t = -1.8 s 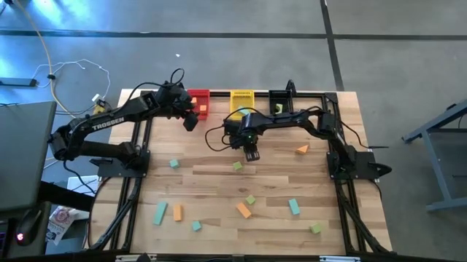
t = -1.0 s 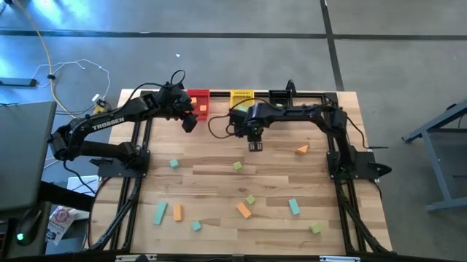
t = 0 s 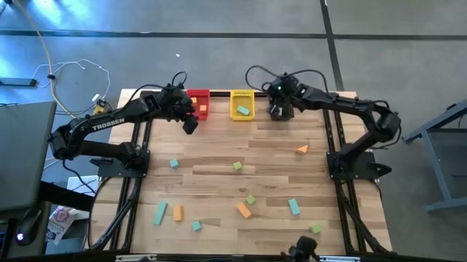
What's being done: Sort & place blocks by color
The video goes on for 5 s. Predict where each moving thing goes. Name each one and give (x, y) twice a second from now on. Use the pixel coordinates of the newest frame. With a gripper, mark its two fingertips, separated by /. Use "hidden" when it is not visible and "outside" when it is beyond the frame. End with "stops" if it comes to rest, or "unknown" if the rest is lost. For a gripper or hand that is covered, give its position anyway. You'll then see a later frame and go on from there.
robot's left gripper: (194, 112)/(198, 118) (198, 119)/(201, 126) (199, 128)/(202, 136) (194, 139)/(197, 146) (180, 149)/(184, 156) (174, 152)/(178, 159) (171, 157)/(175, 163) (172, 157)/(176, 164) (173, 160)/(177, 167) (174, 162)/(176, 166) (189, 160)/(191, 164)
robot's right gripper: (272, 95)/(274, 92) (277, 97)/(279, 94) (281, 99)/(284, 95) (282, 98)/(287, 92) (273, 101)/(277, 95) (266, 107)/(271, 100) (267, 106)/(272, 99) (267, 106)/(272, 99) (267, 106)/(272, 99) (267, 107)/(271, 100) (262, 116)/(265, 109)

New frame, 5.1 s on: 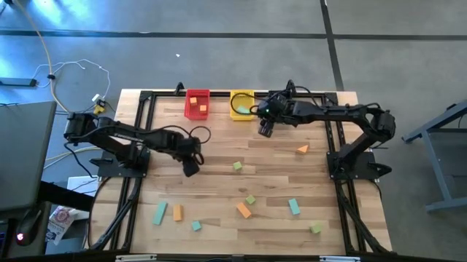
teal cube: hidden (213, 138) (221, 116) (224, 92) (232, 93) (238, 99) (239, 104) (240, 109) (242, 114) stops
robot's left gripper: (193, 157)/(195, 161) (213, 136)/(215, 140) (222, 115)/(225, 119) (222, 88)/(225, 93) (231, 91)/(234, 95) (237, 97)/(240, 101) (233, 102)/(236, 106) (234, 103)/(238, 109) (229, 100)/(233, 107) (216, 110)/(219, 118) (211, 130)/(214, 138)
robot's right gripper: (261, 118)/(264, 111) (257, 124)/(261, 117) (255, 129)/(258, 122) (253, 129)/(257, 122) (252, 129)/(256, 122) (252, 129)/(256, 122) (250, 139)/(253, 132) (249, 153)/(251, 145) (250, 161)/(252, 153) (254, 181)/(251, 172) (253, 190)/(249, 181)

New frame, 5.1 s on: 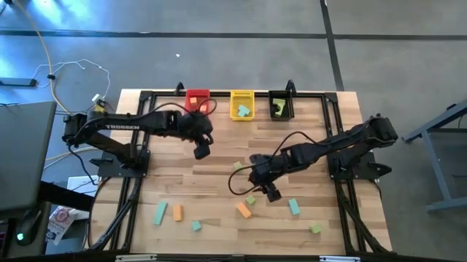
robot's left gripper: (210, 134)/(212, 142) (215, 140)/(217, 148) (214, 140)/(217, 148) (214, 138)/(217, 147) (214, 138)/(217, 147) (214, 138)/(217, 147) (214, 139)/(216, 147) (214, 139)/(216, 147) (213, 140)/(216, 149) (207, 160)/(207, 169) (196, 173)/(199, 181)
robot's right gripper: (253, 191)/(249, 182) (253, 197)/(249, 189) (253, 201)/(249, 193) (253, 204)/(249, 197) (250, 202)/(248, 198) (251, 179)/(250, 175) (262, 132)/(263, 128) (276, 106)/(279, 103) (279, 107)/(282, 105) stops

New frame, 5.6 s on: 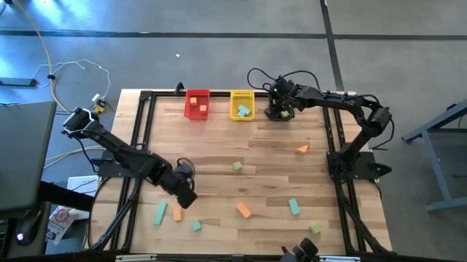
robot's left gripper: (185, 191)/(190, 197) (175, 204)/(182, 208) (173, 207)/(181, 210) (172, 207)/(181, 210) (173, 207)/(181, 209) (173, 208)/(181, 211) (176, 209)/(181, 211) (183, 183)/(187, 185) (188, 148)/(192, 152) (190, 122)/(193, 125) (197, 101)/(201, 104)
robot's right gripper: (271, 108)/(277, 103) (271, 107)/(276, 102) (271, 107)/(276, 102) (270, 108)/(276, 102) (269, 109)/(274, 104) (269, 109)/(274, 104) (269, 110)/(274, 104) (264, 116)/(269, 110) (256, 132)/(260, 125) (258, 149)/(262, 142) (272, 162)/(277, 155)

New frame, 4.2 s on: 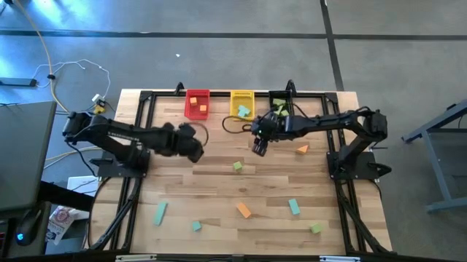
teal rectangular block: (294, 207) (294, 207) (294, 207) (294, 207) (294, 207) hidden hidden hidden hidden hidden (249, 119)
robot's left gripper: (187, 136)/(191, 140) (194, 115)/(198, 118) (196, 98)/(199, 101) (196, 99)/(200, 102) (195, 104)/(199, 107) (197, 104)/(204, 109) (206, 100)/(211, 105) (210, 104)/(215, 110) (215, 111)/(219, 118) (216, 116)/(219, 124) (219, 125)/(222, 133)
robot's right gripper: (255, 139)/(258, 132) (264, 154)/(268, 147) (275, 169)/(280, 162) (281, 188)/(287, 183) (287, 198)/(295, 194) (290, 206)/(298, 203) (290, 211)/(298, 207) (293, 210)/(296, 209) (283, 194)/(286, 192) (270, 163)/(272, 161) (254, 138)/(256, 135)

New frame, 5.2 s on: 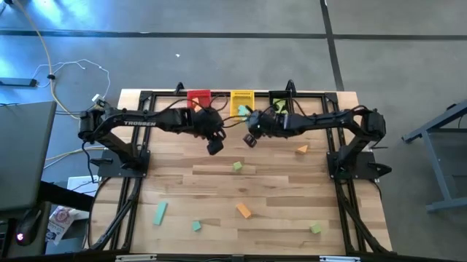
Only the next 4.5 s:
teal rectangular block: (249, 119) (248, 112) (246, 106) (246, 103) stops
robot's left gripper: (220, 132)/(223, 140) (220, 155)/(222, 164) (212, 176)/(213, 186) (193, 188)/(195, 198) (182, 190)/(186, 199) (182, 191)/(185, 200) (186, 184)/(190, 193) (190, 177)/(193, 187) stops
robot's right gripper: (249, 127)/(251, 125) (247, 105)/(249, 103) (243, 110)/(246, 108) (244, 111)/(247, 108) (244, 110)/(247, 107) (242, 105)/(247, 100) (249, 114)/(255, 107) (266, 143)/(269, 134) (283, 148)/(284, 138) (297, 151)/(299, 142)

